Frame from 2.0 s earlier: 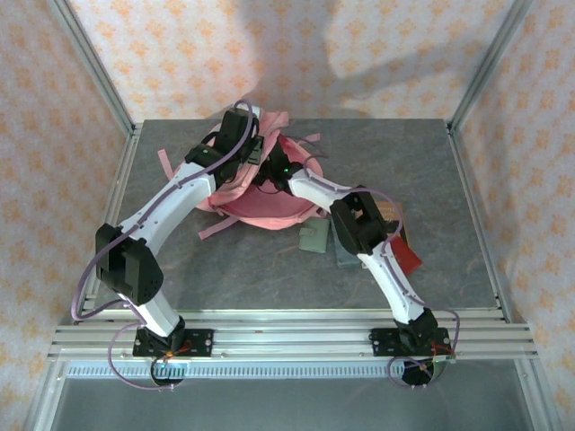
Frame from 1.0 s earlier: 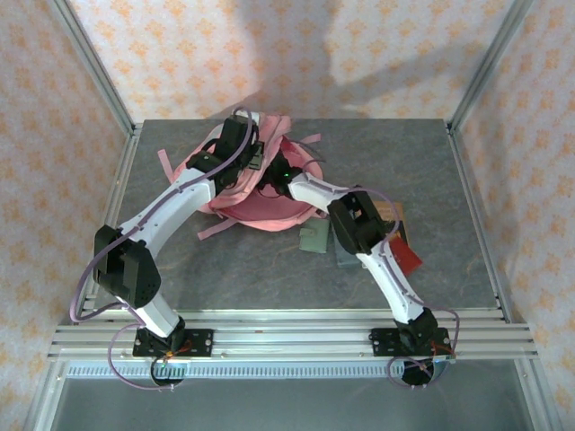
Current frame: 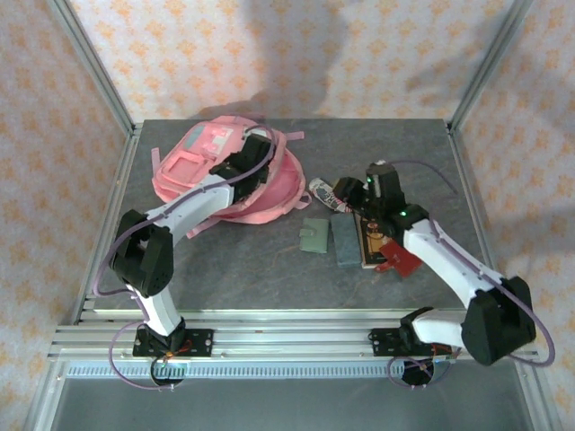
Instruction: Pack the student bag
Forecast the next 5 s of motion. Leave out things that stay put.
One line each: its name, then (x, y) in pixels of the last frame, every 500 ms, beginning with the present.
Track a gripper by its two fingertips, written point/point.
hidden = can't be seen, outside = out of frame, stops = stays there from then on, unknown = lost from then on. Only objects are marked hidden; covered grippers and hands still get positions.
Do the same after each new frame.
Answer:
brown and black book: (382, 234) (380, 226) (376, 214) (370, 209) (369, 209) (371, 209) (372, 208) (366, 211) (357, 214) (351, 216) (347, 214)
red wallet: (401, 257) (399, 250) (396, 238) (394, 231) (399, 236) (401, 238) (404, 240) (401, 244) (393, 249) (388, 253) (389, 254)
green wallet: (314, 235) (314, 235) (314, 235) (314, 235) (314, 235) (314, 235) (314, 235) (307, 236) (296, 237) (288, 237) (283, 238)
blue-grey rectangular case: (346, 240) (346, 240) (346, 240) (345, 240) (345, 240) (345, 240) (345, 240) (337, 241) (323, 244) (315, 245) (310, 244)
flag-patterned glasses case: (331, 196) (331, 196) (329, 195) (326, 195) (326, 195) (326, 195) (326, 195) (323, 195) (317, 196) stops
robot's left gripper: (245, 158)/(252, 160) (267, 181)/(283, 184) (266, 197)/(281, 198) (290, 193)/(305, 195) (312, 193)/(326, 196) (323, 196)/(338, 199) (342, 199)/(356, 201) (344, 202)/(358, 204) (338, 216)/(344, 216) (339, 219)/(339, 219) (335, 215)/(335, 215)
robot's right gripper: (338, 187)/(350, 195) (369, 210)/(381, 220) (366, 195)/(374, 204) (364, 197)/(374, 206) (378, 214)/(390, 223) (392, 216)/(404, 225) (388, 194)/(403, 206) (373, 208)/(384, 217) (369, 212)/(380, 223) (364, 215)/(373, 225) (359, 209)/(365, 217)

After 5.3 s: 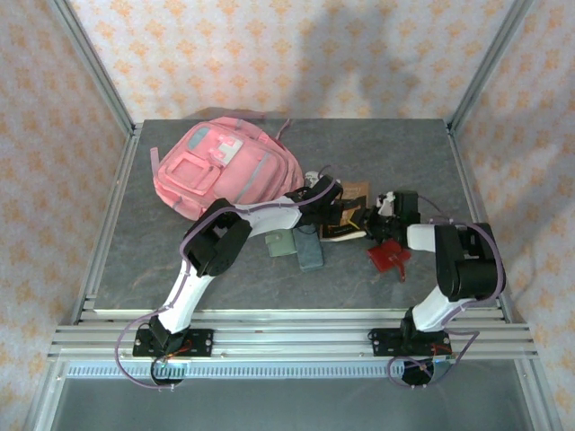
brown and black book: (344, 212) (353, 198) (327, 191) (296, 206) (291, 214) (287, 198) (280, 162) (293, 146) (303, 146) (305, 144) (305, 142)
robot's left gripper: (336, 215)/(336, 215) (329, 198)/(342, 200) (270, 146)/(284, 144) (271, 155)/(278, 157) (277, 175)/(281, 178) (278, 178)/(278, 178) (246, 149)/(247, 148) (251, 141)/(251, 140) (264, 145)/(264, 144) (266, 143)/(265, 142) (267, 140)/(267, 139)
robot's right gripper: (348, 219)/(352, 223) (356, 207)/(358, 209) (333, 197)/(336, 199) (311, 219)/(312, 219) (308, 225)/(309, 225) (308, 219)/(312, 219) (342, 177)/(352, 184) (329, 186)/(331, 188) (325, 170)/(327, 171) (320, 163)/(323, 169) (321, 162)/(323, 168)

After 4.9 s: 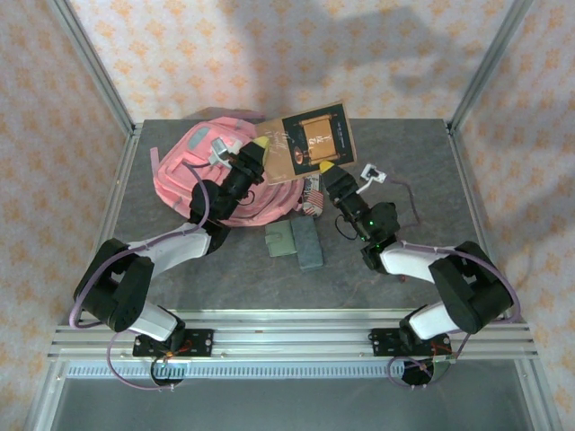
pink backpack: (227, 171) (227, 171) (227, 171) (227, 171) (230, 171) (234, 171) (238, 171) stops
brown and black book: (305, 142) (305, 140) (330, 156) (354, 170) (344, 177) (322, 177) (301, 176) (268, 170) hidden hidden hidden
robot's left gripper: (267, 140)/(266, 139) (267, 141)/(266, 140) (255, 159)/(261, 149) (253, 163)/(276, 163) (247, 179)/(265, 184) (257, 183)/(257, 183) (235, 133)/(235, 133) (231, 129)/(231, 129) (231, 129)/(231, 129) (233, 134)/(233, 134) (239, 139)/(239, 139)
robot's right gripper: (323, 163)/(325, 170) (314, 157)/(314, 157) (336, 168)/(337, 169) (358, 186)/(360, 187) (358, 190)/(360, 191) (355, 194)/(356, 195) (325, 191)/(326, 193) (268, 171)/(269, 173) (225, 155)/(226, 160) (241, 165)/(246, 173) (235, 160)/(236, 163)

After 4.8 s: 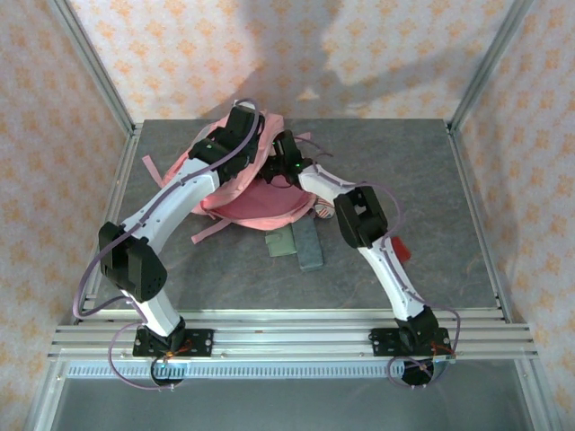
pink backpack: (241, 173) (239, 174) (239, 174) (240, 172) (241, 169) (242, 167) (243, 166) (243, 165) stops
robot's left gripper: (234, 136)/(234, 136) (243, 144)/(243, 144) (240, 141)/(240, 141) (244, 141)/(244, 141) (264, 144)/(279, 140) (197, 199)/(219, 184) (197, 221)/(212, 203) (212, 202)/(212, 202) (214, 190)/(214, 190) stops
robot's right gripper: (241, 166)/(242, 168) (229, 156)/(231, 161) (258, 176)/(264, 183) (293, 212)/(299, 215) (281, 234)/(288, 236) (270, 232)/(280, 235) (267, 229)/(276, 231) (267, 234)/(275, 235) (249, 223)/(258, 222) (237, 212)/(248, 209) (232, 207)/(243, 202)

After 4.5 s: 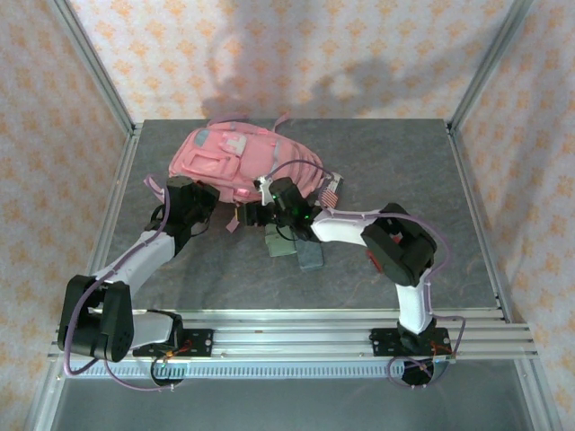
pink backpack: (245, 163) (246, 162) (247, 161) (247, 162) (246, 165) (256, 165) stops
flag-patterned glasses case: (331, 194) (330, 194) (330, 194) (330, 194) (332, 195) (342, 201) (348, 205) stops
robot's left gripper: (216, 190)/(216, 190) (217, 188)/(217, 188) (218, 185)/(218, 185) (216, 189)/(216, 189) (212, 195)/(212, 195) (222, 185)/(222, 185) (207, 179)/(221, 168) (238, 217)/(253, 203) (258, 209)/(259, 209) stops
robot's right gripper: (237, 212)/(248, 209) (232, 207)/(243, 202) (240, 199)/(242, 198) (254, 207)/(254, 207) (297, 210)/(297, 210) (302, 216)/(302, 216) (284, 225)/(284, 225) (280, 226)/(280, 226) (281, 230)/(281, 230) (273, 224)/(280, 223) (275, 222)/(280, 222)

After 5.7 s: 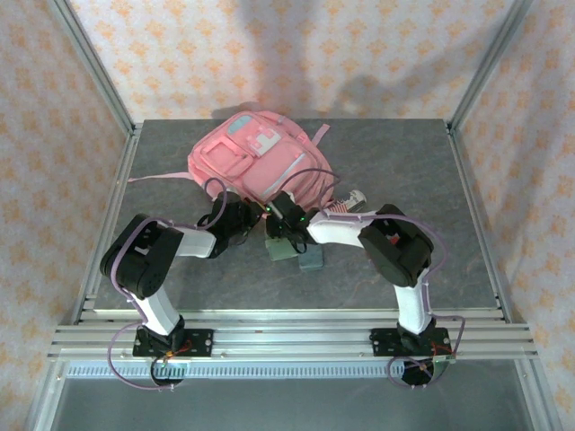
pink backpack: (261, 164) (260, 165) (259, 165) (254, 165) (248, 167) (245, 168) (245, 168) (246, 168) (249, 160) (248, 163) (248, 165)
green wallet: (280, 242) (281, 244) (281, 244) (280, 247) (279, 251) stops
robot's left gripper: (262, 208)/(262, 208) (262, 208)/(262, 208) (254, 205)/(254, 205) (225, 190)/(225, 190) (209, 207)/(222, 195) (226, 220)/(238, 209) (233, 216)/(233, 215) (229, 212)/(229, 212) (230, 193)/(230, 193) (227, 202)/(227, 202) (227, 203)/(227, 203)
robot's right gripper: (272, 225)/(279, 225) (277, 225)/(277, 225) (314, 208)/(314, 208) (270, 217)/(270, 217) (245, 226)/(245, 226) (242, 228)/(242, 228) (256, 229)/(256, 229) (297, 206)/(297, 206) (295, 225)/(295, 225) (271, 208)/(279, 208) (261, 207)/(266, 207)

